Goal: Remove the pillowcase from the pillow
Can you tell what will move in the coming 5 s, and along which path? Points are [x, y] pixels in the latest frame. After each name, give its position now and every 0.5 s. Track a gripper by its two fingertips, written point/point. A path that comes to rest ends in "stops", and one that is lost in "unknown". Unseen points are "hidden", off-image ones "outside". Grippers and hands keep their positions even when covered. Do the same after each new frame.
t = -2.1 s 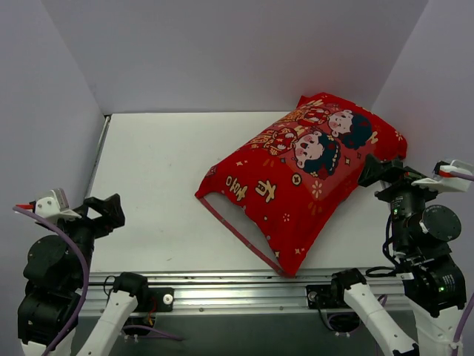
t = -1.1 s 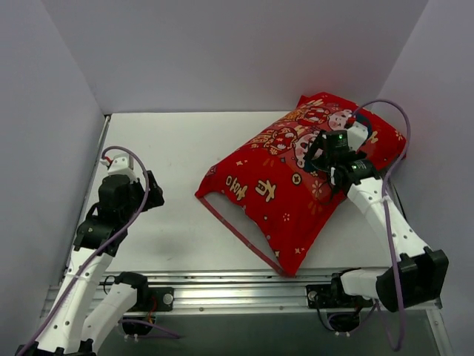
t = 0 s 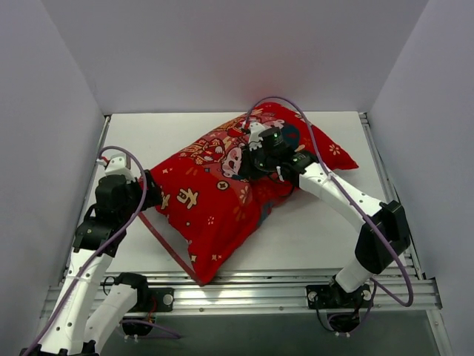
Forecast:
red patterned pillowcase: [238, 178] [241, 171] [244, 170] [244, 170] [244, 169] [245, 164] [249, 159] stops
robot's left gripper: [134, 194]/[160, 188] [144, 196]/[168, 190] [161, 211]/[181, 202] [133, 219]/[155, 204] [131, 220]/[153, 204] [147, 215]/[168, 203] [178, 217]/[197, 208] [188, 218]/[205, 207] [193, 210]/[208, 198] [196, 211]/[210, 198] [207, 212]/[220, 201]
robot's right gripper: [240, 174]/[240, 174] [245, 161]/[261, 157] [231, 208]/[251, 195] [197, 237]/[211, 216] [205, 224]/[212, 213] [214, 200]/[216, 198] [218, 190]/[219, 189] [218, 190]/[219, 189] [216, 188]/[222, 185] [229, 178]/[229, 178] [228, 182]/[228, 181]

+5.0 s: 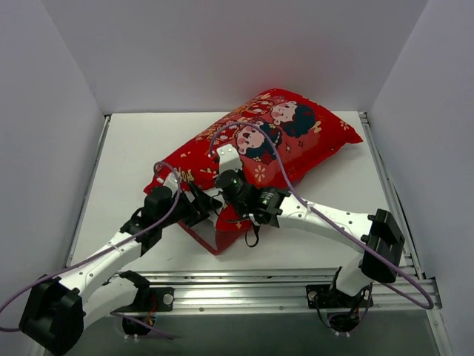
red patterned pillowcase: [250, 158] [253, 159] [260, 158] [266, 156] [272, 148] [280, 142] [284, 142] [280, 150] [279, 153] [285, 154] [298, 171]
white pillow: [256, 154] [257, 156] [258, 158] [261, 159] [268, 149] [271, 145] [270, 152] [268, 161] [268, 165] [270, 168] [278, 182]
robot's left gripper: [209, 214]/[222, 203] [230, 214]/[232, 212] [223, 202]/[223, 202] [208, 195]/[208, 195] [221, 174]/[221, 174] [231, 167]/[231, 167] [230, 177]/[231, 177] [217, 193]/[217, 193] [215, 206]/[215, 206] [213, 212]/[214, 212] [210, 222]/[211, 222]
robot's right gripper: [228, 182]/[228, 182] [231, 184]/[231, 184] [273, 160]/[273, 160] [286, 158]/[286, 158] [268, 165]/[288, 168] [262, 187]/[275, 187] [314, 177]/[314, 177] [257, 144]/[275, 141] [207, 147]/[223, 138] [226, 139]/[226, 139] [274, 135]/[274, 135]

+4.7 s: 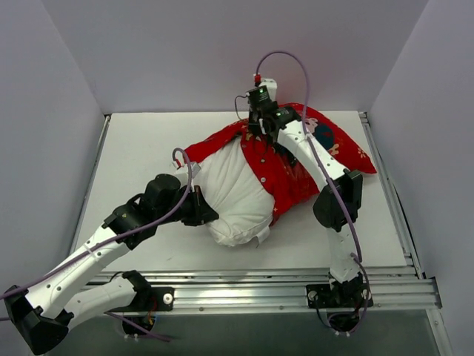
red patterned pillowcase: [289, 156] [306, 185] [306, 188] [306, 187] [304, 187] [301, 188] [305, 189] [308, 190] [305, 204] [301, 211] [294, 208]
white pillow: [273, 171] [283, 193] [282, 197] [282, 197] [282, 197] [282, 198] [285, 199] [286, 201] [272, 211] [258, 212] [256, 211]
robot's left gripper: [217, 217]/[218, 217] [207, 227]/[207, 227] [188, 211]/[208, 204] [196, 193]/[213, 181] [213, 190]/[213, 190] [211, 193]/[211, 193] [211, 198]/[211, 198] [211, 201]/[211, 201] [200, 204]/[201, 204] [181, 197]/[181, 197] [182, 191]/[183, 191]
robot's right gripper: [255, 126]/[255, 126] [267, 142]/[267, 142] [259, 150]/[259, 150] [253, 153]/[253, 153] [245, 157]/[245, 157] [210, 148]/[226, 139] [202, 172]/[208, 167] [215, 160]/[215, 160] [239, 157]/[239, 157] [277, 143]/[277, 143] [259, 136]/[275, 138]

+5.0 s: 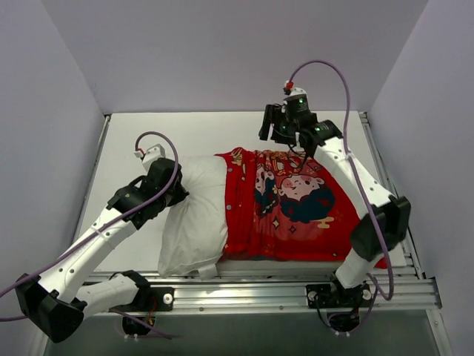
red patterned pillowcase: [293, 208] [287, 206] [274, 193] [273, 193] [273, 193] [273, 193] [264, 179] [256, 161] [256, 160] [260, 160] [261, 156]
white pillow: [256, 211] [248, 207] [237, 197] [237, 197] [237, 197] [237, 197] [233, 186] [226, 173] stops
robot's left gripper: [182, 190]/[183, 190] [177, 183]/[177, 183] [160, 178]/[165, 176] [158, 177]/[185, 181] [181, 205]/[205, 215] [183, 206]/[208, 215] [187, 199]/[212, 206] [185, 191]/[209, 202] [193, 192]/[215, 205] [207, 201]/[207, 201] [208, 197]/[208, 198]
robot's right gripper: [261, 135]/[278, 138] [275, 175]/[291, 177] [257, 148]/[273, 150] [251, 136]/[266, 137] [259, 137]/[281, 139] [287, 184]/[310, 186] [272, 182]/[293, 185] [268, 151]/[288, 153] [267, 151]/[286, 153] [252, 166]/[273, 163] [237, 196]/[255, 190]

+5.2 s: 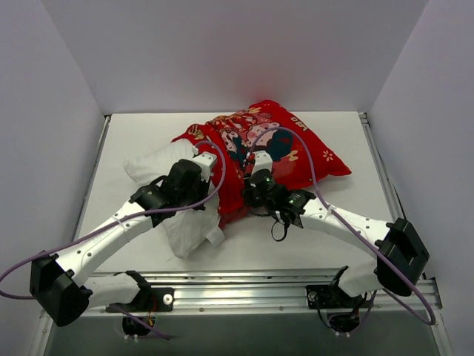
red patterned pillowcase: [261, 154] [262, 155] [270, 164] [268, 168] [268, 169] [268, 169] [273, 172] [287, 179] [291, 177] [283, 173] [273, 173]
white pillow: [227, 171] [227, 174] [228, 185] [229, 199] [229, 199] [229, 199] [229, 201] [225, 207] [221, 203] [215, 192] [206, 190]
robot's left gripper: [206, 197]/[207, 197] [199, 188]/[199, 188] [184, 195]/[184, 195] [173, 189]/[197, 193] [176, 180]/[200, 183] [195, 190]/[199, 190] [195, 189]/[195, 189] [183, 186]/[183, 186] [174, 189]/[175, 189] [168, 165]/[168, 165] [162, 159]/[189, 158]
robot's right gripper: [246, 194]/[249, 193] [292, 171]/[292, 171] [310, 177]/[310, 177] [307, 152]/[324, 159] [256, 140]/[279, 136] [211, 150]/[231, 138] [222, 152]/[222, 152] [270, 129]/[271, 129] [281, 128]/[283, 129] [271, 137]/[290, 139] [271, 180]/[287, 181]

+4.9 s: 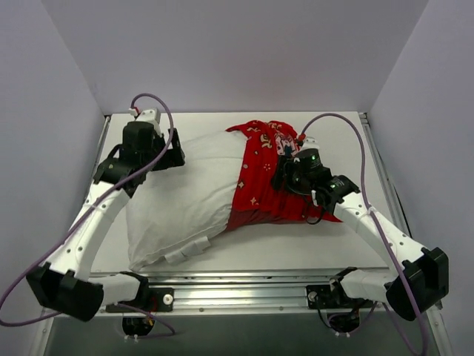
red patterned pillowcase: [276, 177] [259, 152] [258, 150] [258, 150] [261, 149] [269, 143] [318, 147] [340, 140] [348, 120] [317, 150] [298, 174]
white pillow: [207, 191] [198, 177] [193, 175] [193, 175] [192, 174] [192, 165] [170, 167] [165, 160] [153, 125] [168, 154] [167, 164]
robot's left gripper: [158, 158]/[184, 154] [195, 193]/[219, 208] [195, 198]/[210, 206] [203, 199]/[203, 199] [204, 196]/[204, 196] [186, 173]/[186, 173] [130, 155]/[131, 155] [134, 130]/[134, 130] [139, 100]/[139, 100] [142, 151]/[142, 151] [144, 182]/[166, 177]
robot's right gripper: [272, 182]/[289, 183] [255, 155]/[271, 157] [252, 155]/[268, 156] [260, 170]/[276, 171] [260, 177]/[264, 177] [299, 153]/[299, 153] [361, 118]/[361, 118] [368, 79]/[368, 79] [363, 62]/[364, 63] [293, 157]/[293, 157] [293, 195]/[312, 199]

